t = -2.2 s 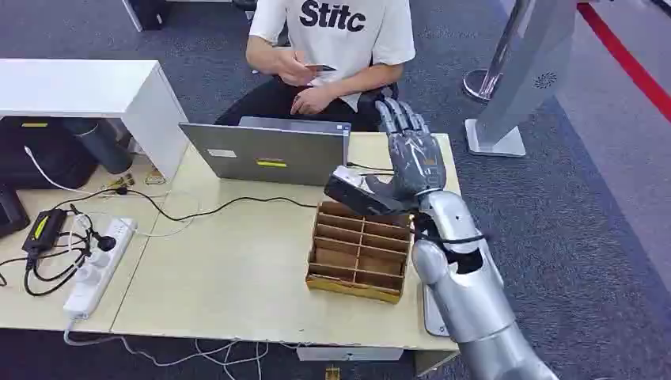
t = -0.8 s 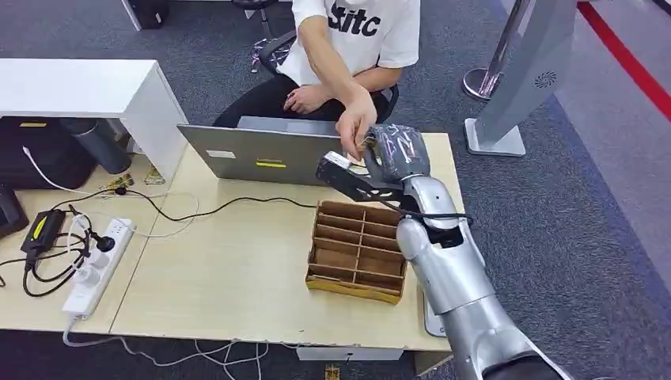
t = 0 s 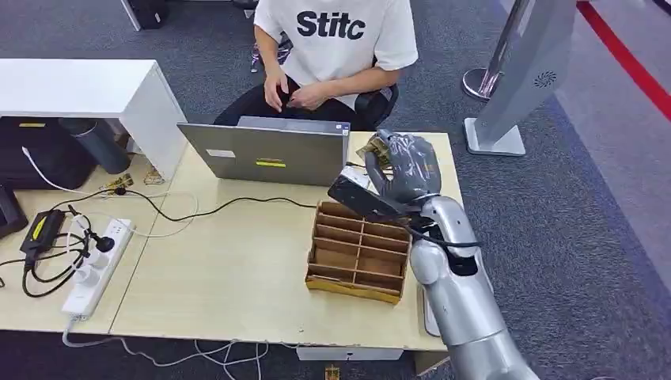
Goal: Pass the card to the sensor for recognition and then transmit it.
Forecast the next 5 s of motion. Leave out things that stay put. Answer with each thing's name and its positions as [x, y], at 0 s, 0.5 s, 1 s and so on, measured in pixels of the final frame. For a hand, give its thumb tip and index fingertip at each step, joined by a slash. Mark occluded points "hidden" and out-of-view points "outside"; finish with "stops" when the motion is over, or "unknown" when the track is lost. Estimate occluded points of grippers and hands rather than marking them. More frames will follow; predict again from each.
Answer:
gold patterned card: [374, 151] [421, 193] [495, 256] [508, 283] [473, 292] [460, 293] [453, 286] [447, 279] [393, 225] [357, 180] [328, 141]
robot hand: [370, 155]/[379, 135] [414, 194]/[421, 178] [486, 254]/[496, 242] [499, 281]/[509, 270] [464, 291]/[472, 279] [451, 294]/[459, 279] [445, 286]/[452, 272] [439, 278]/[445, 264] [385, 226]/[388, 210] [350, 184]/[351, 164] [322, 148]/[323, 124]
human hand on the left: [286, 91]/[280, 109] [251, 106]/[243, 117] [225, 121]/[213, 122] [226, 112]/[217, 119] [248, 101]/[245, 113] [283, 104]/[279, 111] [281, 104]/[274, 111] [278, 104]/[269, 110] [285, 78]/[276, 88] [299, 100]/[294, 113] [315, 135]/[313, 151]
human hand on the right: [294, 96]/[288, 106] [280, 96]/[277, 103] [276, 98]/[273, 105] [275, 99]/[271, 107] [281, 98]/[276, 109] [291, 97]/[285, 110] stops

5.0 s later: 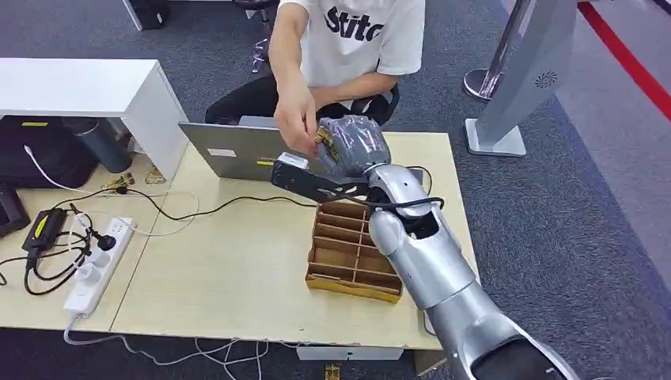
gold patterned card: [328, 141] [302, 91] [277, 85] hidden hidden hidden hidden hidden hidden hidden hidden
robot hand: [322, 148]/[323, 124] [318, 168]/[308, 96] [285, 254]/[277, 175] [281, 323]/[268, 247] [292, 330]/[274, 261] [301, 317]/[282, 253] [305, 305]/[289, 242] [308, 305]/[295, 241] [312, 309]/[300, 244] [316, 313]/[305, 247] [318, 311]/[308, 248]
human hand on the left: [315, 135]/[313, 151] [288, 84]/[289, 103] [266, 77]/[264, 85] [273, 87]/[266, 96] [273, 93]/[267, 102] stops
human hand on the right: [294, 97]/[287, 109] [288, 97]/[279, 110] [273, 98]/[270, 106] stops

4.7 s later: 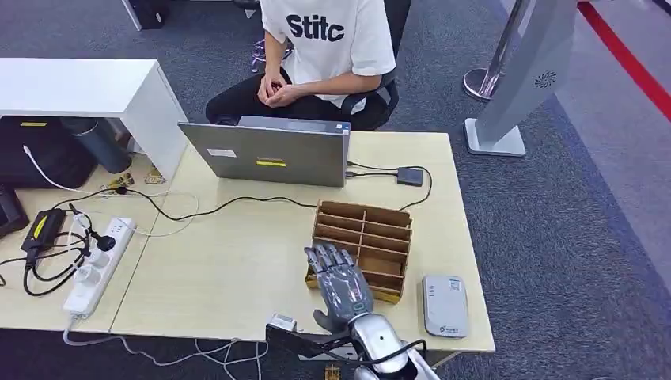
yellow card: hidden hidden hidden hidden hidden hidden hidden hidden [286, 79] [279, 91] [276, 101]
wooden compartment organizer: [360, 252] [360, 252] [362, 260] [365, 262] [368, 264] stops
robot hand: [317, 313]/[306, 249] [319, 310]/[309, 248] [323, 291]/[319, 268] [325, 272]/[321, 248] [327, 254]/[323, 228] [317, 219]/[315, 193] [305, 181]/[304, 155] [296, 164]/[296, 125] [290, 182]/[292, 106] [323, 216]/[355, 129] [419, 258]/[466, 194]
human hand on the left: [272, 94]/[267, 104] [272, 94]/[267, 104] [272, 94]/[267, 104] [272, 93]/[267, 103] [272, 92]/[267, 102] [284, 106]/[276, 121] [300, 125]/[288, 146] [301, 118]/[291, 140] [282, 71]/[283, 87] [275, 85]/[272, 96] [272, 95]/[266, 104]
human hand on the right: [270, 99]/[266, 105] [270, 99]/[266, 105] [270, 99]/[266, 105] [271, 98]/[267, 104] [271, 97]/[267, 104] [275, 98]/[271, 107] [279, 101]/[275, 112] [281, 103]/[277, 115] [280, 107]/[276, 117] [277, 101]/[274, 109] [276, 98]/[273, 105]

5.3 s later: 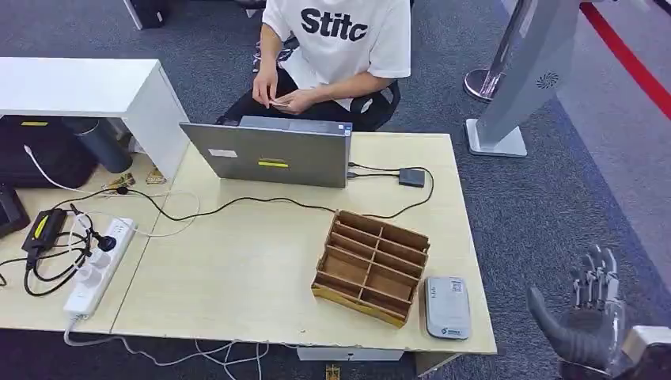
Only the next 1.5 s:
robot hand: [533, 291]/[577, 271] [580, 351]/[605, 370] outside outside

